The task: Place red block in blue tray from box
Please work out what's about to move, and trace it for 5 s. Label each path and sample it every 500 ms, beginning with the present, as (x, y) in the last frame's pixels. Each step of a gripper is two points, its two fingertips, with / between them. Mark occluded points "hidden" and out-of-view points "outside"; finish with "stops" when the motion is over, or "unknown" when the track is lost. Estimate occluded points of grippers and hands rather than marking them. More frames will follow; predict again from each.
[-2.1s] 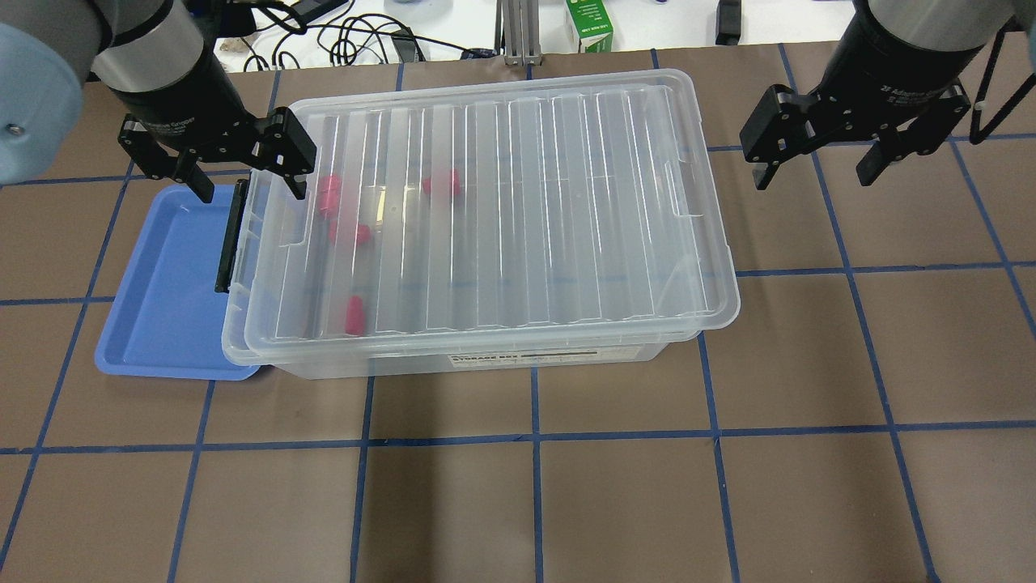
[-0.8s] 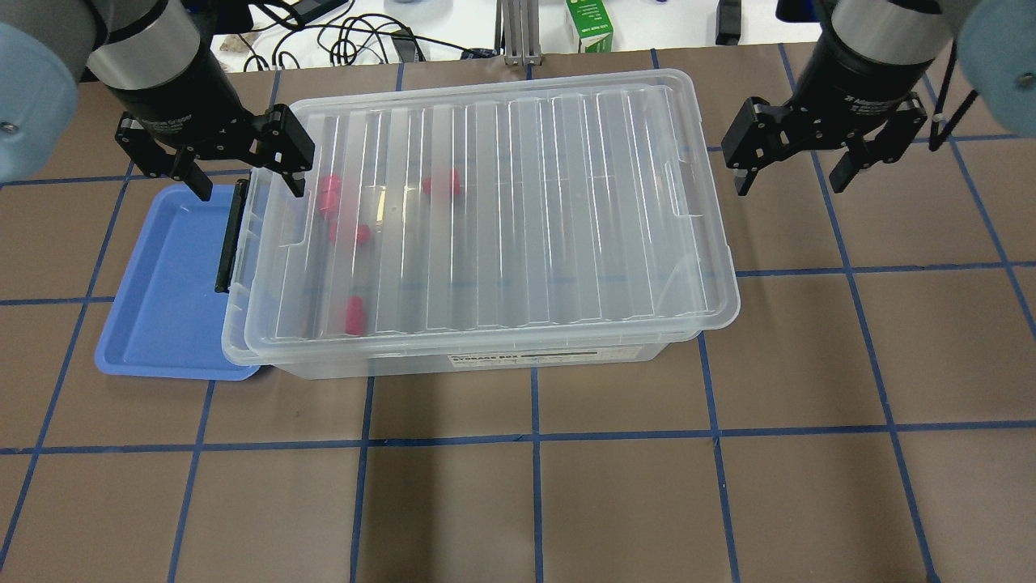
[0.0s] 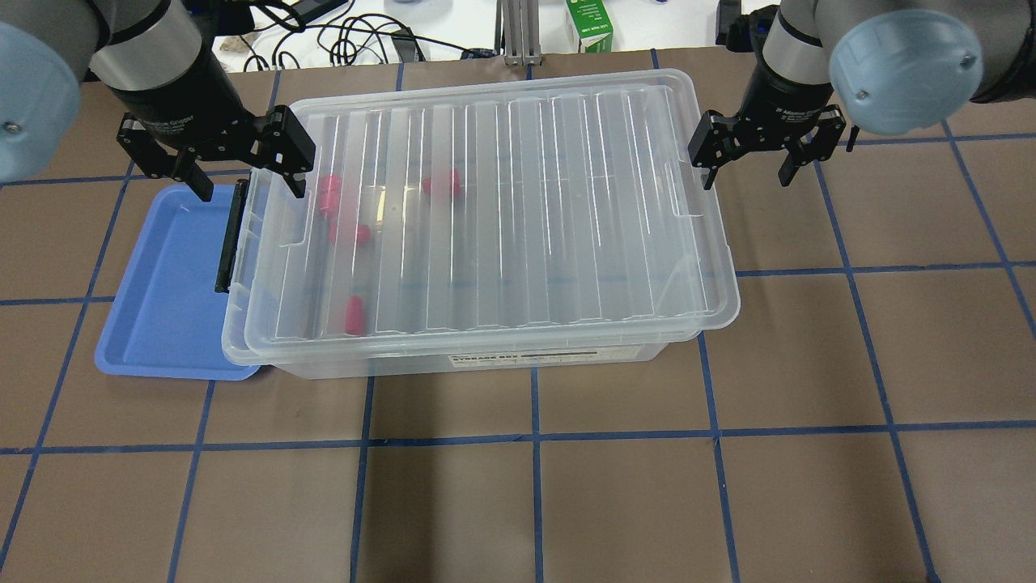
clear plastic lid: (490, 207) (490, 207) (490, 207) (501, 206) (521, 204) (544, 203) (568, 202) (593, 201) (620, 201) (633, 201) (633, 201)
robot's right gripper: (705, 181)/(774, 179) (700, 187)/(766, 185) (700, 191)/(766, 188) (708, 193)/(774, 189) (729, 190)/(797, 187) (753, 187)/(822, 185) (770, 186)/(840, 181) (806, 185)/(876, 178) (830, 185)/(902, 176) (836, 182)/(908, 173) (828, 173)/(903, 166)

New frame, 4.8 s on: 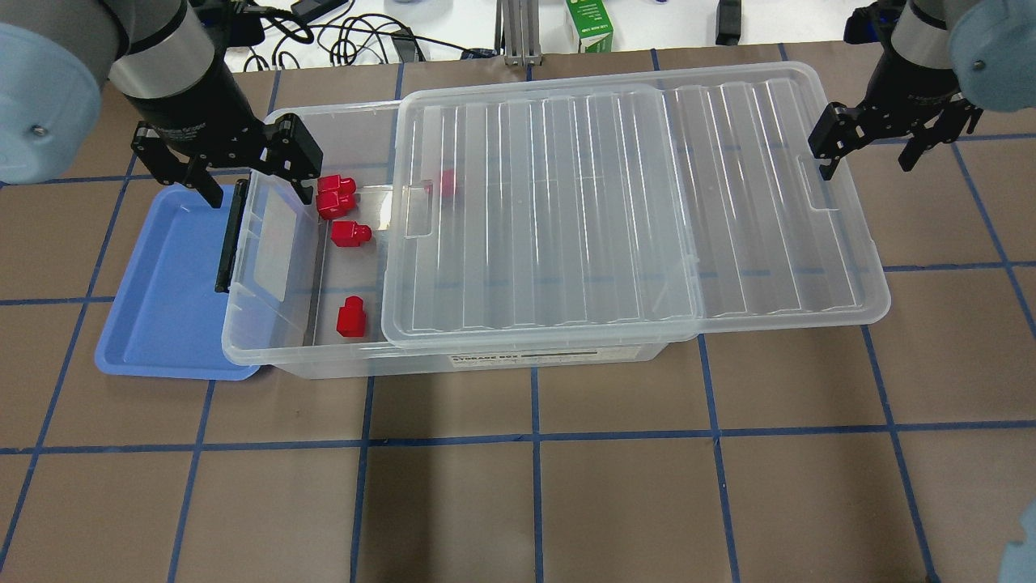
robot's left gripper: (224, 201)/(306, 197) (249, 233)/(323, 232) (278, 268)/(345, 273) (293, 279)/(357, 283) (303, 281)/(365, 286) (295, 292)/(355, 295) (303, 297)/(362, 298) (316, 302)/(374, 301) (319, 309)/(376, 308) (321, 314)/(377, 312) (326, 318)/(381, 316)
robot's right gripper: (828, 173)/(901, 165) (840, 168)/(925, 162) (861, 186)/(959, 183) (863, 184)/(961, 182) (879, 183)/(981, 178) (882, 178)/(986, 174) (883, 180)/(986, 177) stops

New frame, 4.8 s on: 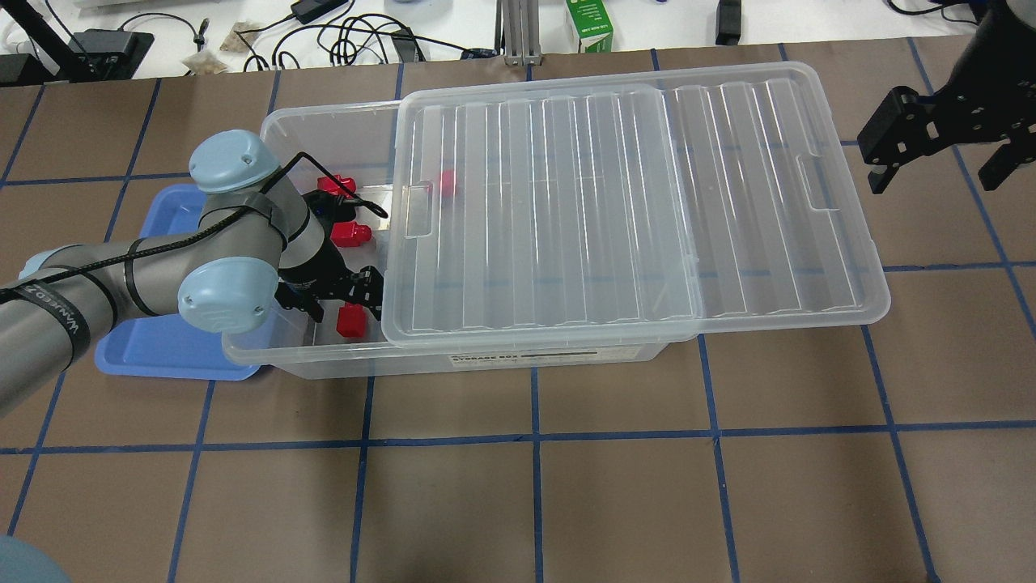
red block: (351, 317) (351, 317) (352, 320) (349, 312) (329, 288) (300, 260) (268, 233) (218, 215) (172, 225) (166, 246) (186, 260)
robot's left gripper: (324, 317)/(380, 315) (328, 323)/(383, 320) (335, 331)/(382, 327) (348, 326)/(368, 324) (342, 315)/(363, 313) (315, 282)/(339, 279) (262, 246)/(288, 244) (198, 226)/(224, 226) (158, 235)/(179, 237) (164, 261)/(183, 263) (183, 274)/(201, 277)
robot's right gripper: (877, 185)/(980, 182) (877, 184)/(979, 181) (877, 184)/(979, 181) (877, 185)/(979, 182) (877, 184)/(979, 181) (877, 184)/(979, 180) (882, 189)/(982, 185) (881, 204)/(970, 204) (899, 193)/(980, 195) (886, 195)/(961, 196) (873, 199)/(945, 196)

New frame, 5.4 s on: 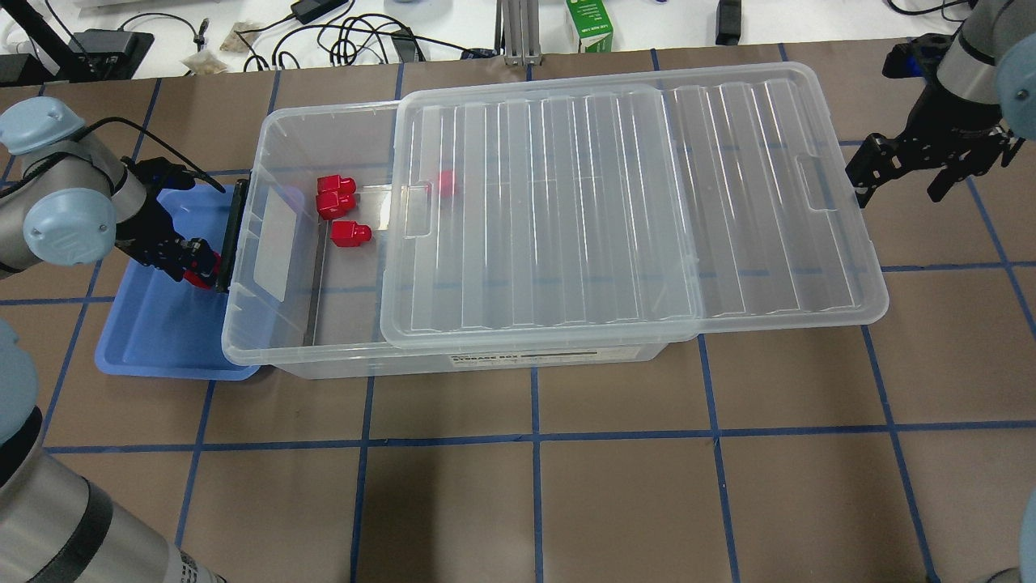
clear plastic lid: (630, 201) (611, 201) (589, 203) (554, 204) (512, 207) (494, 207) stops
robot's left gripper: (188, 279)/(208, 281) (155, 265)/(204, 271) (126, 230)/(184, 236) (153, 194)/(220, 205) (204, 189)/(277, 199) (252, 196)/(329, 204) (248, 192)/(327, 199) (251, 195)/(330, 200) (249, 199)/(329, 203) (246, 201)/(328, 203) (239, 204)/(322, 206)
robot's right gripper: (860, 201)/(930, 195) (844, 199)/(913, 193) (823, 198)/(891, 190) (789, 197)/(857, 189) (746, 197)/(814, 190) (726, 199)/(794, 191) (723, 193)/(792, 185) (738, 180)/(818, 175) (745, 194)/(836, 194) stops

